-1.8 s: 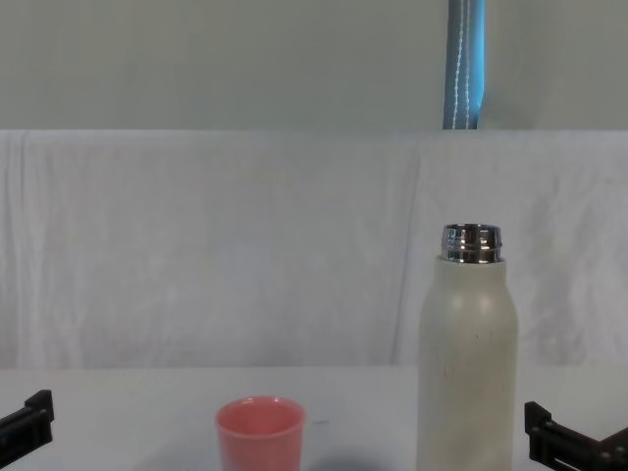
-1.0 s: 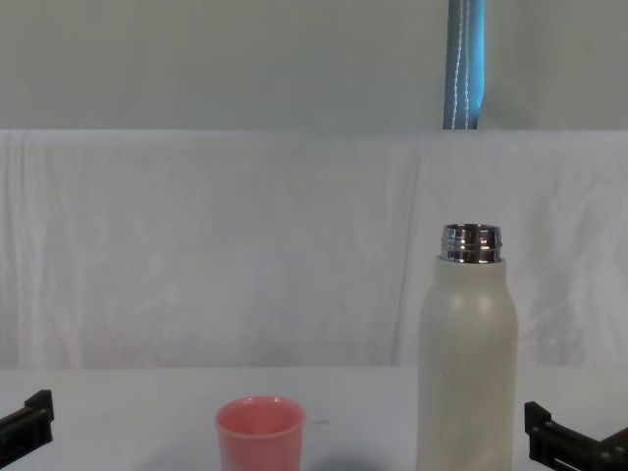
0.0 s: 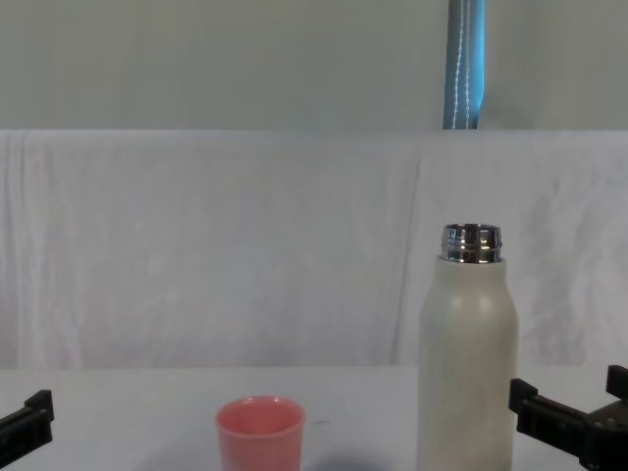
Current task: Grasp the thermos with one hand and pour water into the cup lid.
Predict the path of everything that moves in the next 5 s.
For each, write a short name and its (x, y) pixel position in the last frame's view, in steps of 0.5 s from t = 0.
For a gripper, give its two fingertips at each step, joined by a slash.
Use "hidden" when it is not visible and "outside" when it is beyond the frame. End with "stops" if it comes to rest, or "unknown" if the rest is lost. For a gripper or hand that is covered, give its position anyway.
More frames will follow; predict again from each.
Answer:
cream thermos bottle: (468, 385) (468, 385) (468, 385) (468, 385) (468, 385) (468, 384) (468, 383) (461, 385) (455, 386) stops
robot's right gripper: (514, 377)/(608, 369) (486, 364)/(575, 353) (476, 353)/(562, 340) (448, 349)/(532, 334) (432, 359)/(514, 342) (429, 362)/(510, 346) (424, 358)/(504, 347) (410, 364)/(489, 353) (402, 363)/(481, 352) stops

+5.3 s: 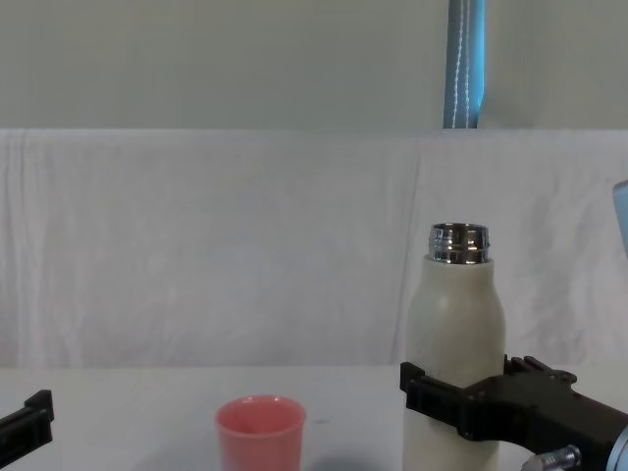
cream thermos bottle: (454, 387) (456, 362) (445, 334) (425, 312) (403, 338) (391, 349) (397, 349) (399, 347) (393, 342) (391, 337) (392, 334)
robot's right gripper: (405, 363)/(481, 352) (408, 345)/(484, 332) (400, 302)/(466, 269) (374, 320)/(430, 262) (359, 365)/(404, 291) (350, 379)/(385, 299) (361, 381)/(390, 300) (363, 379)/(388, 298) (360, 375)/(382, 294) (359, 372)/(377, 291) (363, 371)/(378, 290)

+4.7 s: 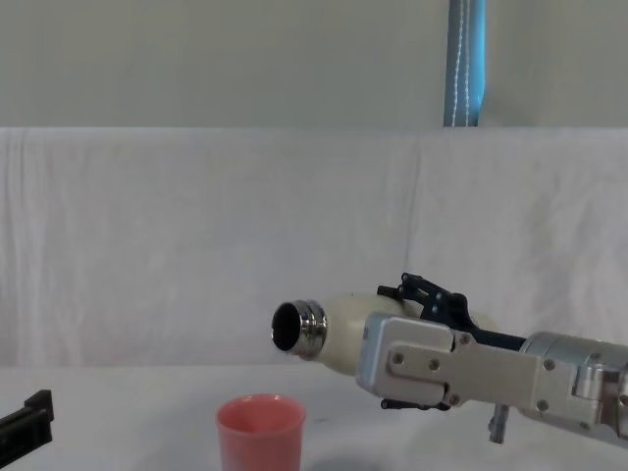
cream thermos bottle: (391, 337) (392, 332) (392, 328) (392, 326) (391, 326) (391, 325) (392, 327) (395, 327) (397, 333) (405, 327) (414, 321)
robot's right gripper: (360, 372)/(377, 291) (364, 369)/(377, 288) (365, 365)/(375, 284) (366, 362)/(375, 281) (365, 361)/(372, 280) (365, 361)/(372, 281) (368, 363)/(374, 283) (371, 364)/(377, 283) (373, 369)/(379, 289) (364, 382)/(376, 299) (353, 380)/(378, 297)

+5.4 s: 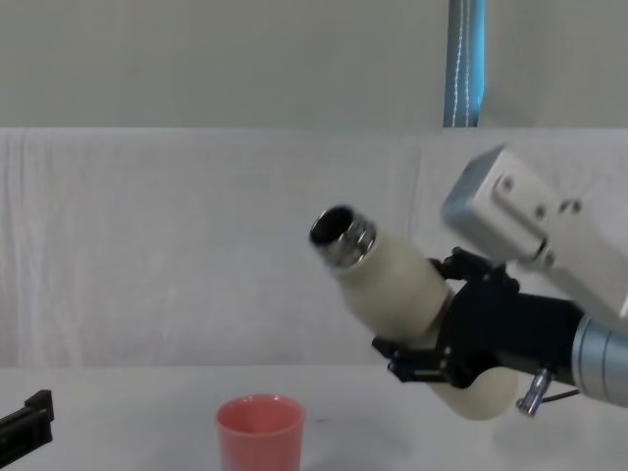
cream thermos bottle: (420, 316) (457, 311) (494, 307) (517, 313) (532, 327) (522, 338) (511, 348) (515, 354) (529, 362) (538, 374) (545, 372)
robot's right gripper: (372, 338)/(417, 265) (415, 292)/(480, 248) (446, 280)/(516, 255) (474, 283)/(545, 269) (485, 301)/(557, 290) (471, 310)/(544, 300) (459, 319)/(531, 310) (463, 328)/(534, 317) (482, 327)/(554, 317) (491, 346)/(566, 338) (495, 343)/(571, 336)

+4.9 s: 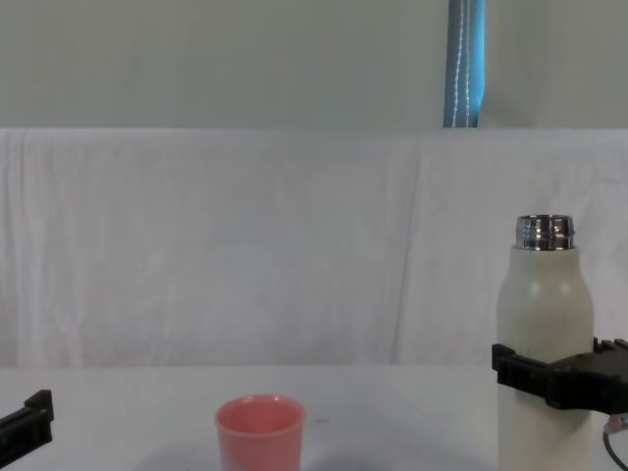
robot's right gripper: (496, 344)/(572, 336) (492, 340)/(568, 333) (488, 343)/(564, 336) (486, 345)/(562, 337) (484, 343)/(564, 335) (485, 343)/(564, 336) (486, 345)/(566, 338) (495, 344)/(575, 340) (497, 357)/(577, 351) (510, 360)/(591, 353) (533, 361)/(615, 354)

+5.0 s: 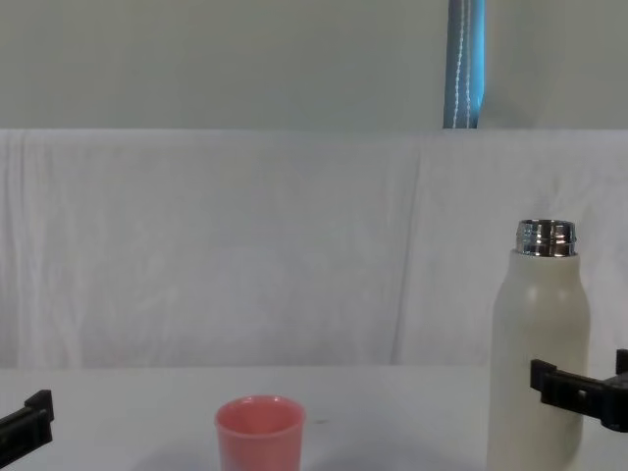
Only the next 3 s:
robot's right gripper: (533, 361)/(615, 354) (575, 345)/outside (550, 361)/outside (544, 388)/outside (544, 398)/outside (528, 400)/(618, 382) (516, 402)/(606, 383)

